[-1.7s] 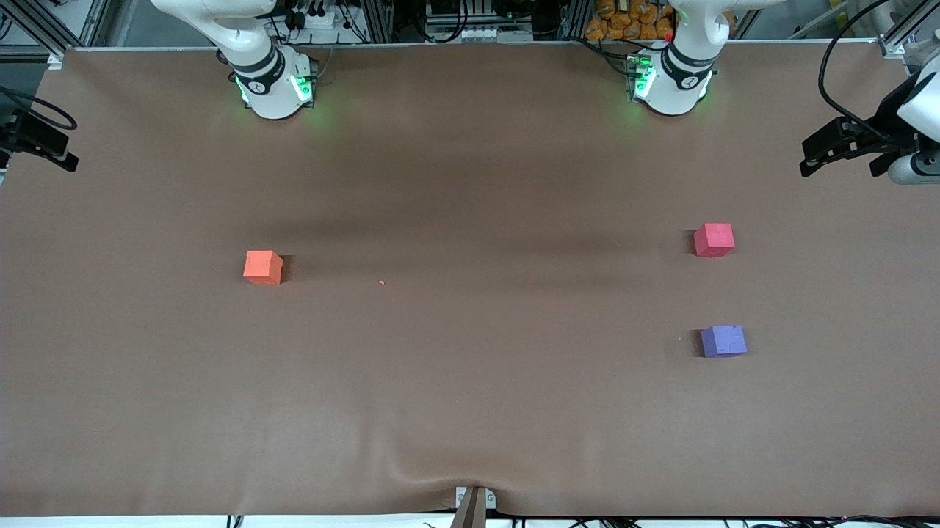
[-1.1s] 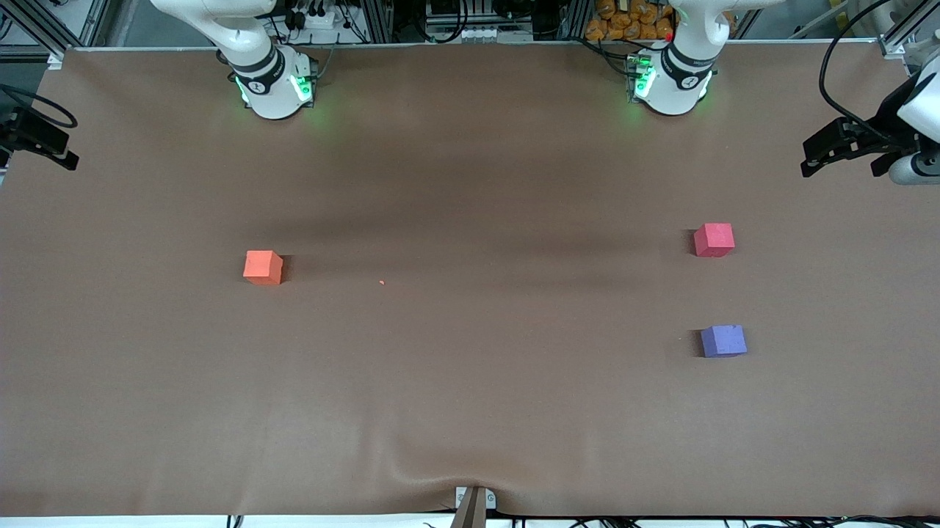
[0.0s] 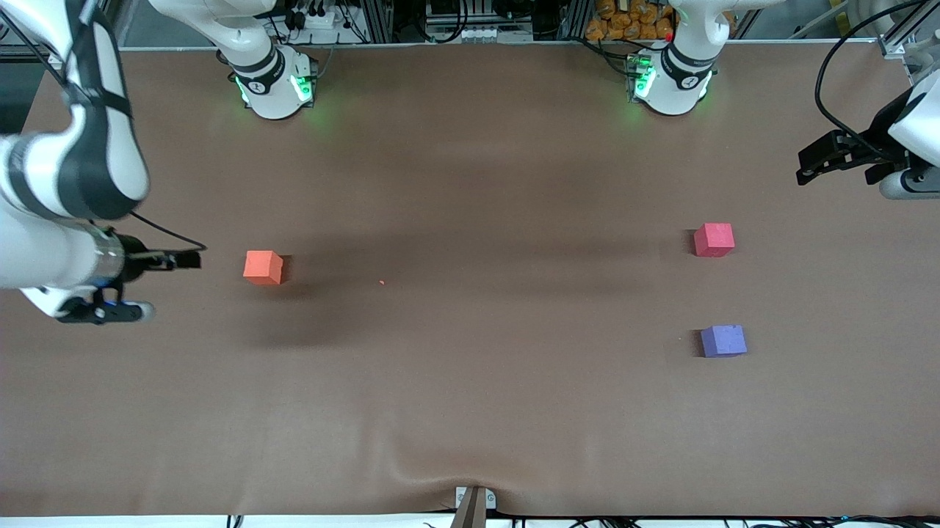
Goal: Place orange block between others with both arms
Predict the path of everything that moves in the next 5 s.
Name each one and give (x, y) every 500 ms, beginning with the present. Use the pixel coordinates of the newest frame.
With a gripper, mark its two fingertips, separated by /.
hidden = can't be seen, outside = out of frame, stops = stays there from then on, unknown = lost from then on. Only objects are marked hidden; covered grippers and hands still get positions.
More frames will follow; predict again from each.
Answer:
orange block: (263, 267) (263, 267) (263, 267) (263, 267) (263, 267) (267, 266) (340, 274) (438, 271) (484, 268) (494, 267) (495, 267)
robot's left gripper: (801, 180)/(864, 179) (799, 181)/(862, 179) (796, 183)/(858, 182) (800, 183)/(863, 182) (800, 183)/(862, 182) (801, 183)/(864, 182) (802, 183)/(865, 182) (802, 183)/(865, 182) (799, 188)/(861, 187) (788, 196)/(849, 195) (720, 223)/(776, 225)
robot's right gripper: (150, 264)/(198, 263) (195, 280)/(238, 278) (230, 287)/(269, 284) (237, 273)/(275, 269) (242, 264)/(274, 261) (252, 260)/(274, 259) (316, 270)/(338, 266) (435, 266)/(457, 262) (481, 260)/(501, 258) (471, 261)/(509, 257) (417, 288)/(458, 286)

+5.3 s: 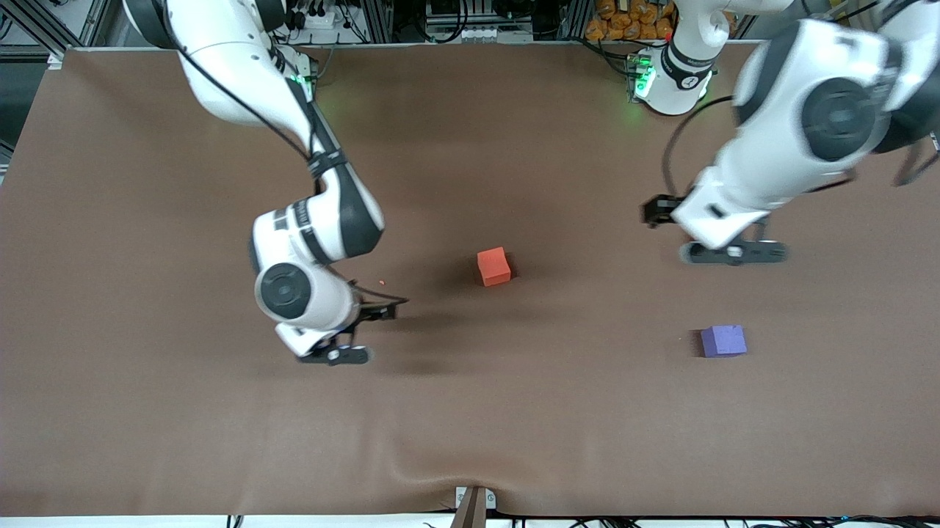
orange block: (495, 267) (495, 267) hidden hidden hidden (495, 267) (499, 266) hidden (708, 289) (719, 294) (725, 294)
robot's left gripper: (650, 223)/(704, 222) (530, 242)/(576, 230) (469, 259)/(507, 246) (478, 262)/(515, 249) (477, 264)/(513, 250) (477, 267)/(513, 253) (485, 270)/(505, 262) (522, 295)/(543, 288) (660, 295)/(686, 292) (722, 295)/(745, 295) (714, 293)/(736, 294)
robot's right gripper: (340, 315)/(383, 316) (216, 324)/(262, 323) (155, 298)/(202, 301) (167, 306)/(215, 308) (166, 308)/(215, 314) (134, 278)/(184, 285) (60, 215)/(120, 220) (47, 187)/(110, 191) (25, 161)/(91, 165) (29, 152)/(96, 155) (41, 153)/(104, 156)

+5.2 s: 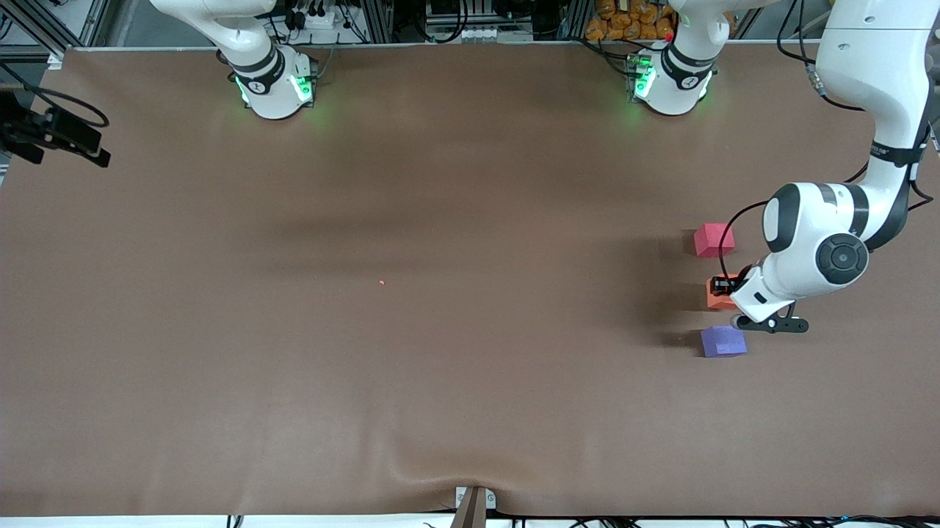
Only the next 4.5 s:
robot's left gripper: (717, 292)/(739, 293) (717, 290)/(739, 290) (711, 290)/(733, 291) (709, 289)/(732, 291) (716, 303)/(757, 304) (766, 301)/(817, 301) (781, 268)/(839, 268) (782, 253)/(843, 253) (794, 236)/(858, 236) (791, 208)/(854, 208)
robot's right gripper: (46, 159)/(107, 162) (54, 176)/(114, 179) (52, 185)/(113, 188) (52, 194)/(112, 198) (56, 198)/(116, 202) (61, 202)/(120, 206) (60, 202)/(120, 206) (55, 202)/(114, 206) stops

